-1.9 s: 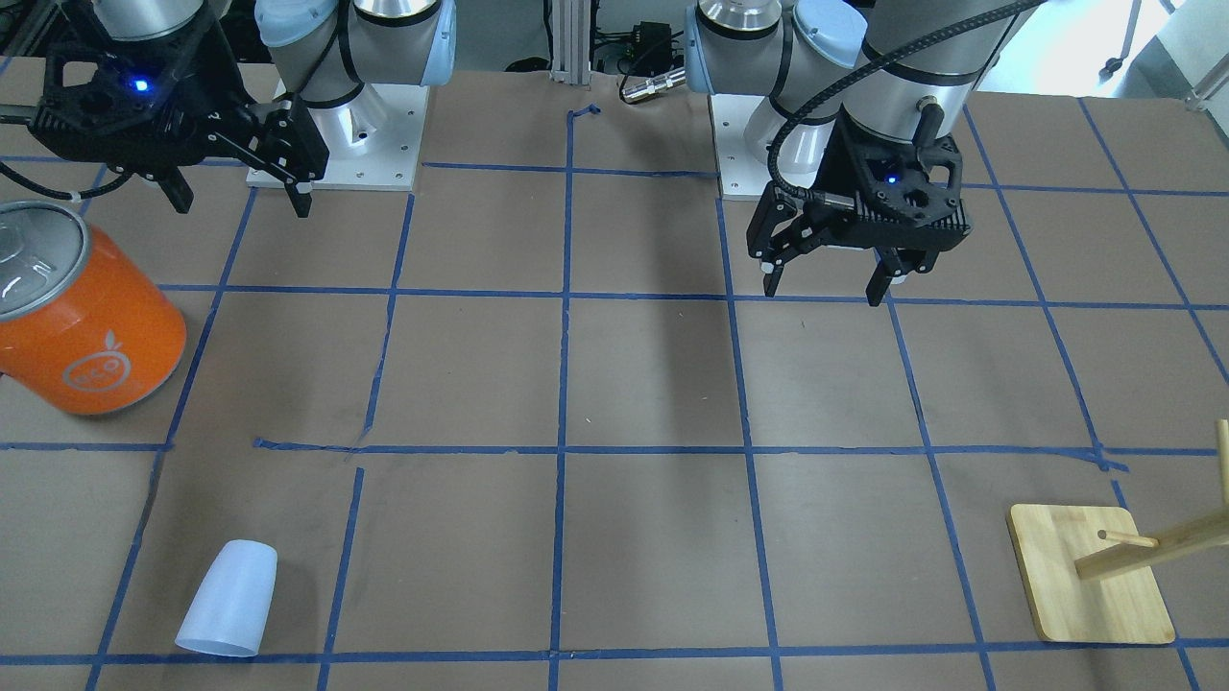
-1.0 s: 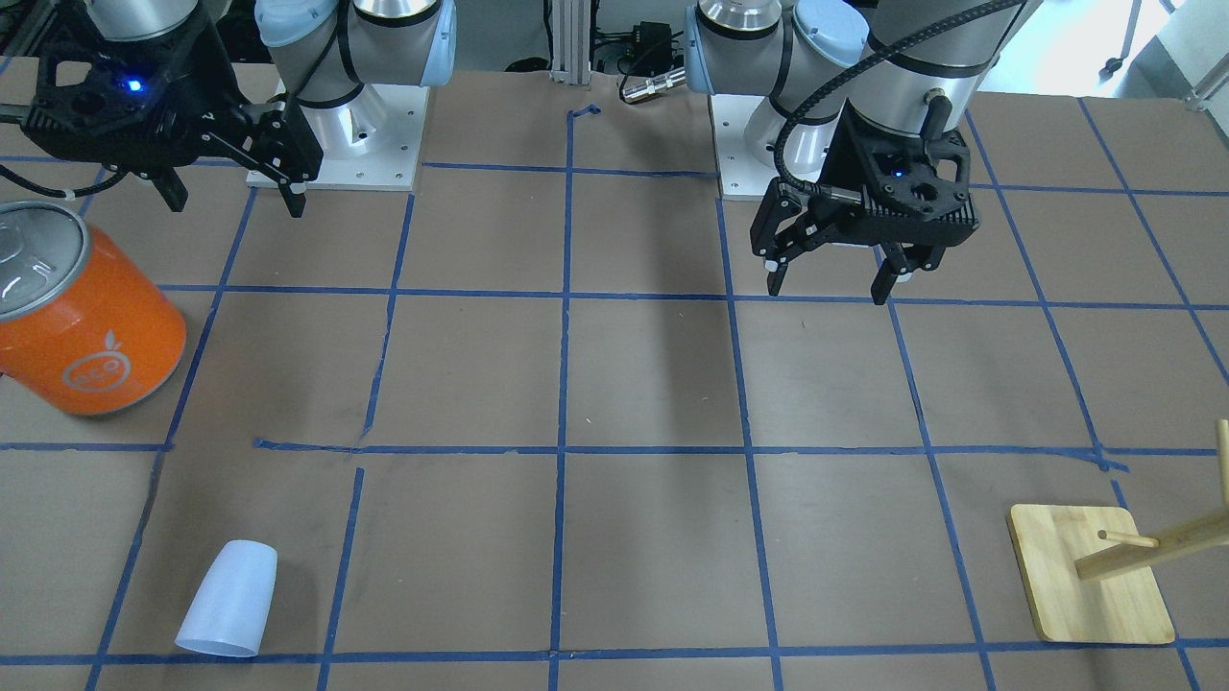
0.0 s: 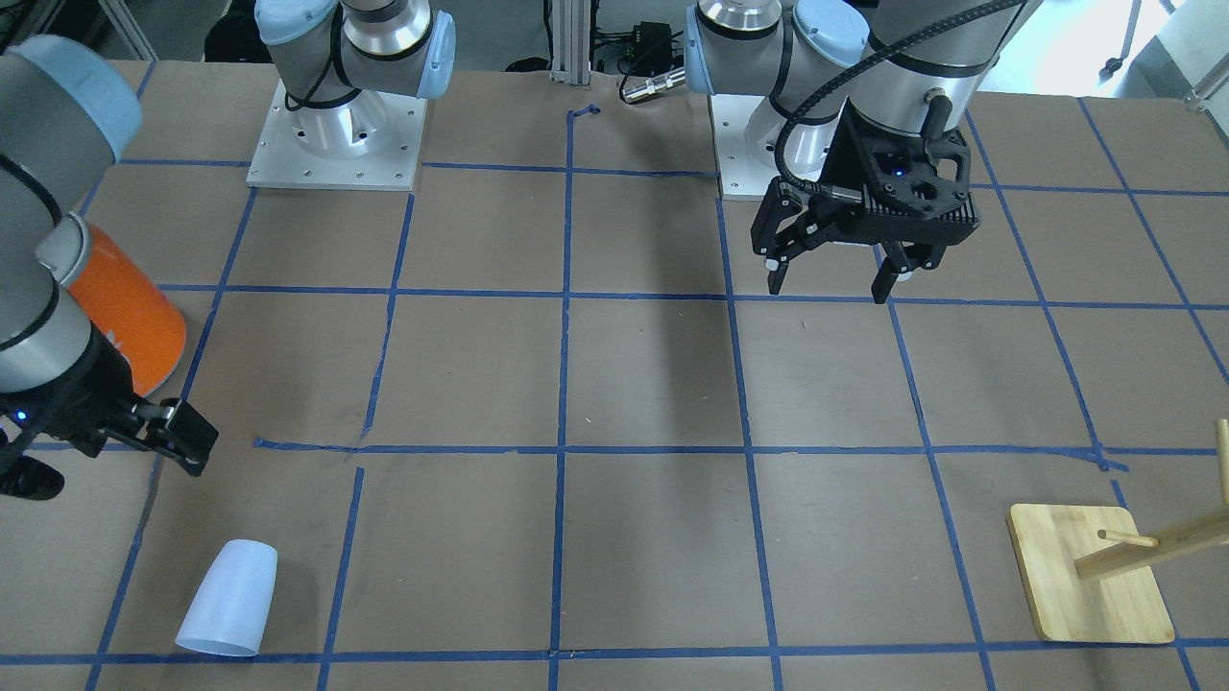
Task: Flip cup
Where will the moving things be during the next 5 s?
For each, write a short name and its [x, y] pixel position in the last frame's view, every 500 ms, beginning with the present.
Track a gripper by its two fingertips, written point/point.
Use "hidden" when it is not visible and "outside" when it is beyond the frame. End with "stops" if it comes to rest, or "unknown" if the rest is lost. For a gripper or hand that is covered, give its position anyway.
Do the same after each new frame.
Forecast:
light blue cup: [228, 599] [228, 599] [228, 599] [229, 599] [229, 599] [230, 599] [264, 584] [308, 565] [352, 546] [408, 525] [467, 504]
robot's right gripper: [197, 460]/[102, 443] [226, 559]/[145, 542] [255, 598]/[178, 587] [262, 611]/[181, 611] [256, 631]/[173, 631] [254, 646]/[180, 632] [254, 645]/[192, 630] [277, 615]/[249, 610] [346, 583]/[316, 588] [461, 536]/[433, 548] [528, 497]/[504, 513]

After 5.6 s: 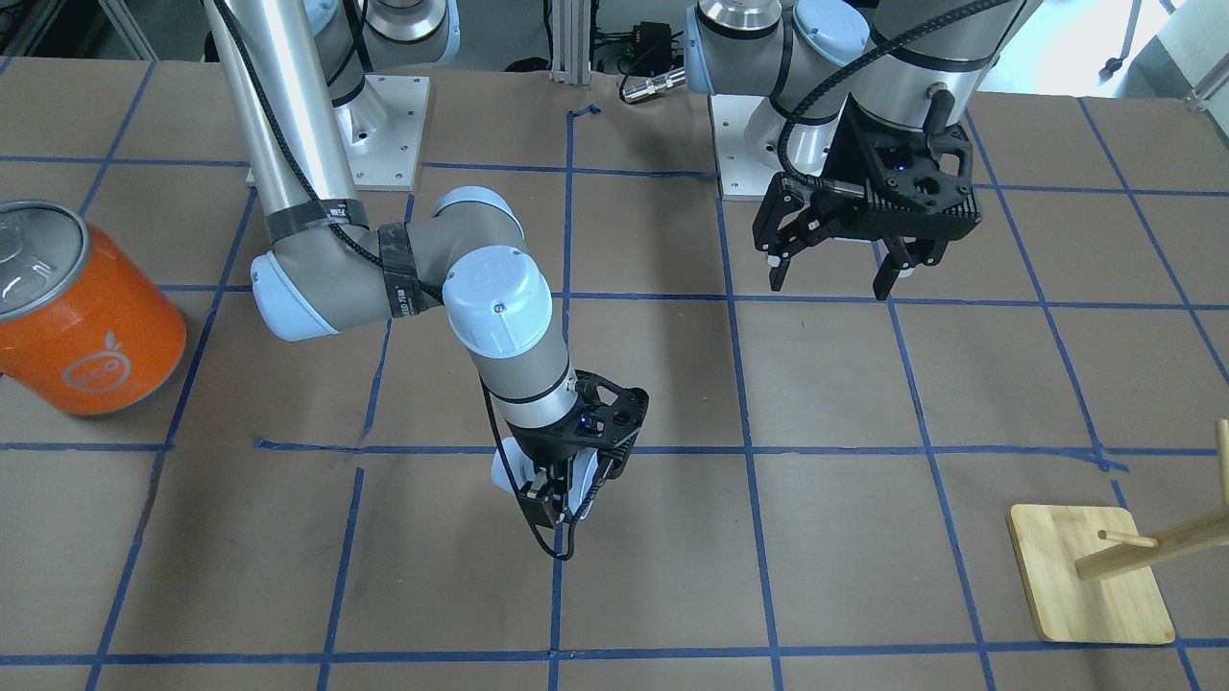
light blue cup: [543, 476] [571, 473] [598, 470] [613, 471] [617, 476] [621, 481] [622, 482] [620, 482] [614, 484] [608, 485] [639, 501]
robot's left gripper: [873, 294]/[778, 286] [873, 295]/[778, 286] [873, 295]/[778, 286] [873, 294]/[778, 286] [873, 295]/[778, 286] [869, 328]/[775, 319] [811, 403]/[727, 388] [741, 447]/[671, 430] [686, 466]/[627, 447] [638, 479]/[589, 461] [609, 485]/[598, 481]
robot's right gripper: [585, 478]/[575, 501] [615, 478]/[614, 502] [643, 460]/[643, 483] [645, 454]/[646, 482] [635, 435]/[637, 500] [593, 415]/[584, 487] [488, 397]/[452, 476] [438, 404]/[376, 476] [396, 424]/[310, 481] [376, 426]/[282, 480] [361, 419]/[261, 466]

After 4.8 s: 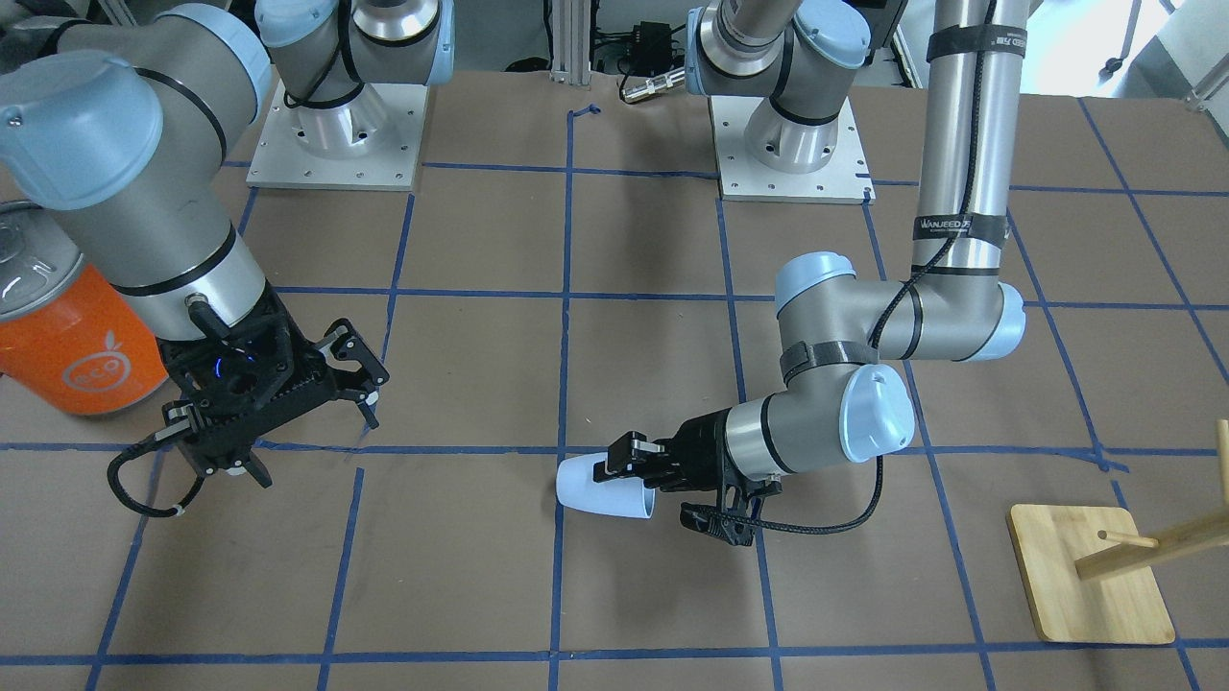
light blue cup: [605, 486] [695, 526] [785, 566] [841, 580] [867, 570] [891, 560] stops
robot's left gripper: [616, 481]/[590, 472] [624, 505]/[619, 503] [735, 562]/[728, 560] [836, 580]/[829, 576] [862, 561]/[855, 558] [866, 556]/[847, 547] [906, 552]/[833, 520] [919, 449]/[824, 411] [923, 306]/[817, 274] [912, 281]/[807, 261] [896, 268]/[796, 251]
robot's right gripper: [368, 423]/[272, 475] [347, 395]/[242, 434] [324, 373]/[216, 396] [304, 351]/[196, 360] [286, 287]/[177, 291] [294, 241]/[191, 232] [293, 217]/[192, 203] [301, 242]/[202, 229] stops

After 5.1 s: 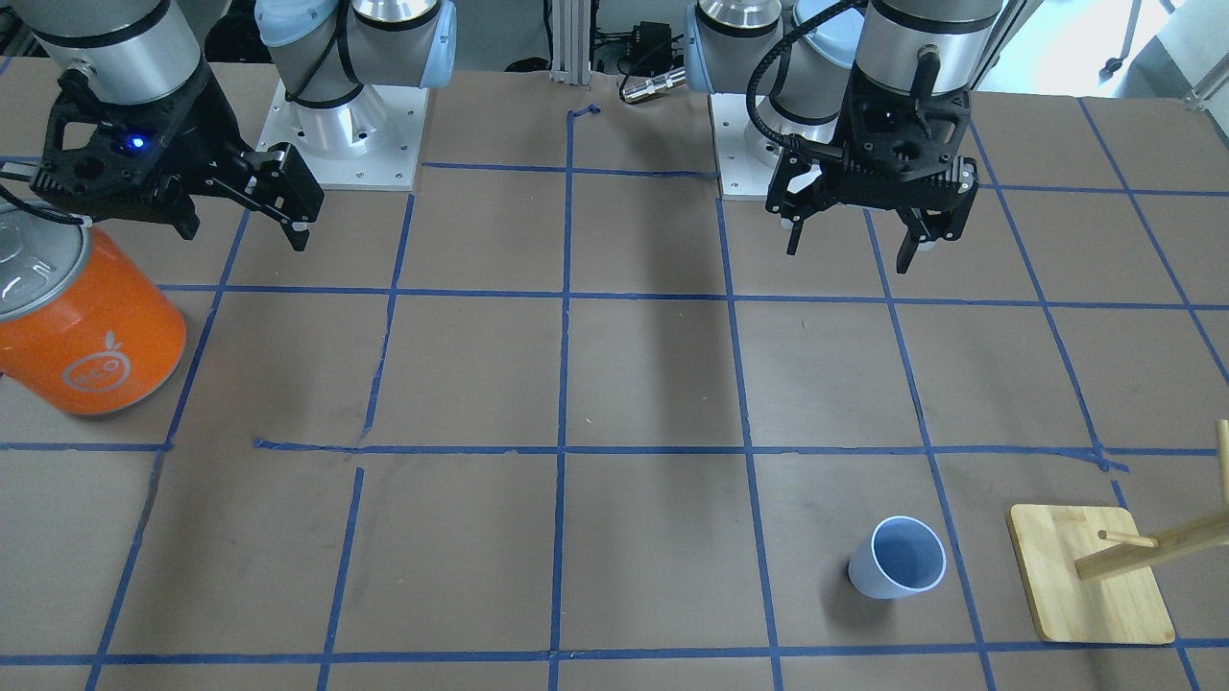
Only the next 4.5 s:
robot's left gripper: [895, 267]/[796, 251] [896, 266]/[797, 250] [898, 266]/[798, 250] [900, 265]/[801, 250] [902, 266]/[802, 250] [904, 266]/[804, 250] [907, 267]/[808, 252] [930, 272]/[830, 259] stops

